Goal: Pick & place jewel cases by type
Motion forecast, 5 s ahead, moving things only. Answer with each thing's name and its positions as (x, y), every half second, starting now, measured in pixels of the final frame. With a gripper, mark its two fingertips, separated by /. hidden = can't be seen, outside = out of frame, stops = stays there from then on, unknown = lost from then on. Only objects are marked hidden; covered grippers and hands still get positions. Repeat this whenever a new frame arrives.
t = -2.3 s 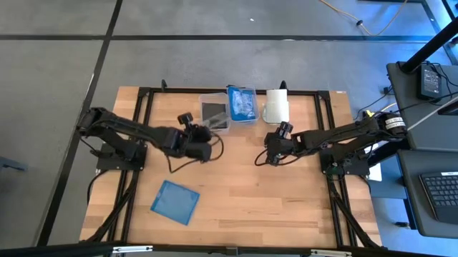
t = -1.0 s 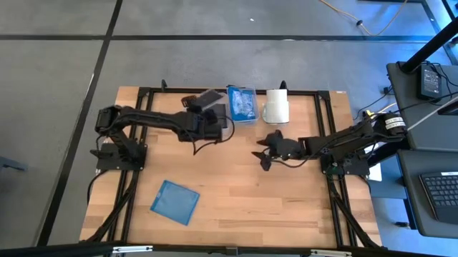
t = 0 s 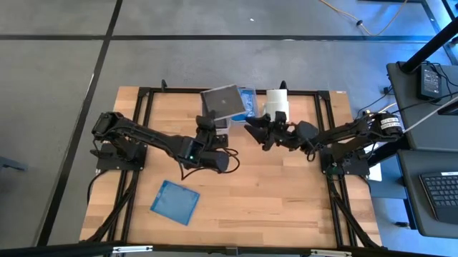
black jewel case: (223, 102) (225, 104) (227, 106) (227, 109) (228, 113) (229, 118) (230, 121) (231, 122) (231, 121) (231, 121) (230, 128)
robot's left gripper: (214, 110)/(214, 111) (217, 112)/(217, 112) (218, 113)/(217, 113) (218, 116)/(218, 116) (218, 119)/(218, 119) (219, 125)/(219, 125) (219, 129)/(219, 130) (220, 129)/(219, 129) (222, 132)/(220, 134) (228, 144)/(225, 147) (210, 147)/(211, 155)
robot's right gripper: (244, 126)/(244, 118) (244, 122)/(243, 120) (243, 124)/(242, 122) (242, 120)/(242, 119) (241, 125)/(240, 125) (241, 131)/(240, 131) stops

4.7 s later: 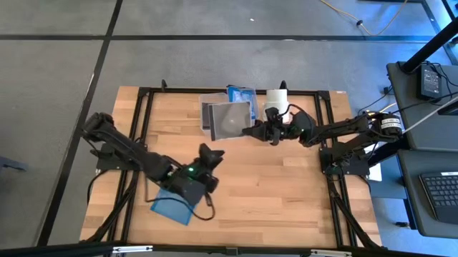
black jewel case: (230, 121) (230, 132) (229, 144) (229, 153) (229, 154) (230, 155) (230, 155) (225, 147) (205, 119) (198, 104) (203, 105)
robot's left gripper: (224, 151)/(223, 157) (207, 146)/(208, 155) (200, 152)/(203, 159) (208, 156)/(212, 163) (210, 156)/(212, 162) (213, 160)/(213, 161) (214, 160)/(214, 161) (209, 154)/(210, 155) (192, 132)/(193, 133) (191, 119)/(192, 119) (197, 119)/(198, 119)
robot's right gripper: (243, 131)/(242, 131) (242, 139)/(242, 138) (242, 149)/(241, 148) (244, 155)/(243, 153) (245, 157)/(244, 155) (245, 157)/(244, 155) (245, 158)/(244, 156) (249, 147)/(244, 139) (261, 144)/(254, 135) (259, 148)/(253, 139) (260, 153)/(254, 145)

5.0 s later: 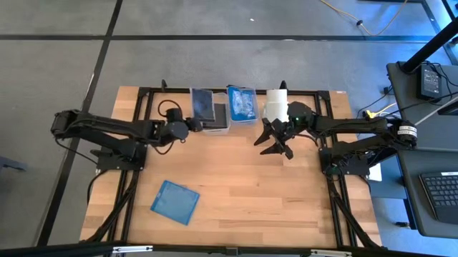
black jewel case: (203, 105) (208, 107) (214, 109) (218, 111) (218, 114) (218, 114) (216, 115) stops
robot's left gripper: (197, 119)/(198, 119) (209, 124)/(210, 123) (212, 125)/(213, 124) (212, 125)/(214, 125) (212, 127)/(217, 128) (209, 125)/(213, 126) (201, 124)/(206, 126) (203, 129)/(207, 132) (191, 185)/(193, 191) (170, 210)/(175, 215) (168, 208)/(173, 213)
robot's right gripper: (260, 153)/(254, 145) (260, 156)/(254, 148) (262, 159)/(256, 151) (262, 160)/(256, 151) (262, 160)/(256, 151) (262, 159)/(256, 151) (259, 155)/(255, 147) (257, 156)/(253, 147) (244, 168)/(240, 158) (233, 178)/(228, 168) (230, 182)/(224, 172)

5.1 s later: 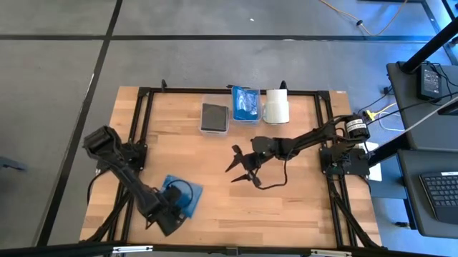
blue jewel case: (179, 196) (192, 178) (191, 180) (189, 182) (189, 182) (190, 182) (190, 181) stops
robot's left gripper: (171, 205)/(176, 209) (194, 185)/(199, 190) (196, 183)/(199, 190) (182, 190)/(184, 197) (180, 189)/(181, 197) (179, 191)/(180, 198) (179, 191)/(179, 198) (184, 187)/(182, 193) (187, 182)/(186, 188) (195, 176)/(194, 181) (194, 178)/(193, 183)
robot's right gripper: (231, 182)/(226, 172) (230, 175)/(227, 165) (223, 175)/(221, 165) (212, 174)/(211, 164) (203, 177)/(203, 168) (203, 174)/(204, 166) (204, 173)/(205, 165) (208, 177)/(209, 169) (211, 182)/(211, 174) (215, 191)/(214, 184) (215, 192)/(214, 184)

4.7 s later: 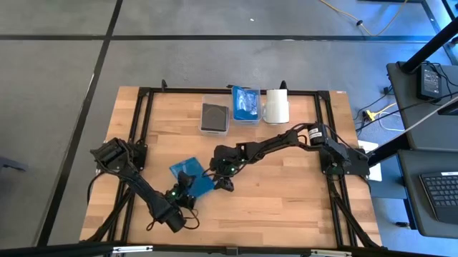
blue jewel case: (192, 178) (192, 179) (195, 184) (206, 181) (214, 173) (215, 169) (216, 165) (218, 161) (220, 157) (221, 156) (222, 154)
robot's left gripper: (196, 176)/(195, 180) (193, 181)/(192, 184) (196, 186)/(196, 186) (207, 181)/(207, 181) (216, 176)/(216, 175) (217, 174)/(217, 174) (219, 166)/(219, 166) (220, 163)/(220, 163) (223, 157)/(223, 157) (224, 157)/(224, 157) (226, 153)/(226, 153)
robot's right gripper: (216, 193)/(215, 185) (215, 192)/(214, 184) (216, 186)/(216, 179) (239, 176)/(235, 168) (240, 165)/(239, 155) (244, 171)/(243, 164) (249, 172)/(248, 165) (246, 163)/(246, 158) (245, 160)/(245, 156) stops

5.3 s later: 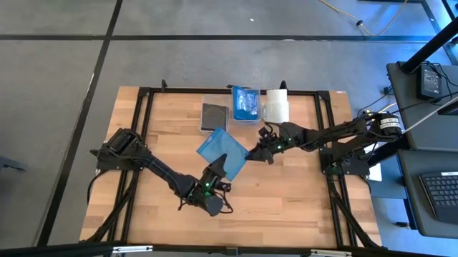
blue jewel case: (223, 154) (223, 156) (223, 157) (221, 155) (218, 142) (218, 121) (219, 119) (220, 117) (223, 114) (225, 112) (225, 111)
robot's left gripper: (226, 154)/(226, 154) (226, 156)/(226, 156) (228, 158)/(227, 158) (229, 165)/(227, 166) (219, 169)/(219, 175) (201, 172)/(203, 178) (197, 171)/(200, 177) (214, 187)/(213, 193) (201, 168)/(200, 173) (200, 168)/(200, 174) (200, 161)/(200, 166)
robot's right gripper: (245, 159)/(245, 157) (245, 159)/(245, 158) (245, 159)/(245, 158) (244, 155)/(243, 154) (241, 139)/(240, 137) (241, 125)/(241, 123) (241, 123)/(242, 121) (241, 122)/(242, 121) (243, 122)/(244, 121) (245, 114)/(245, 113) (245, 116)/(245, 115)

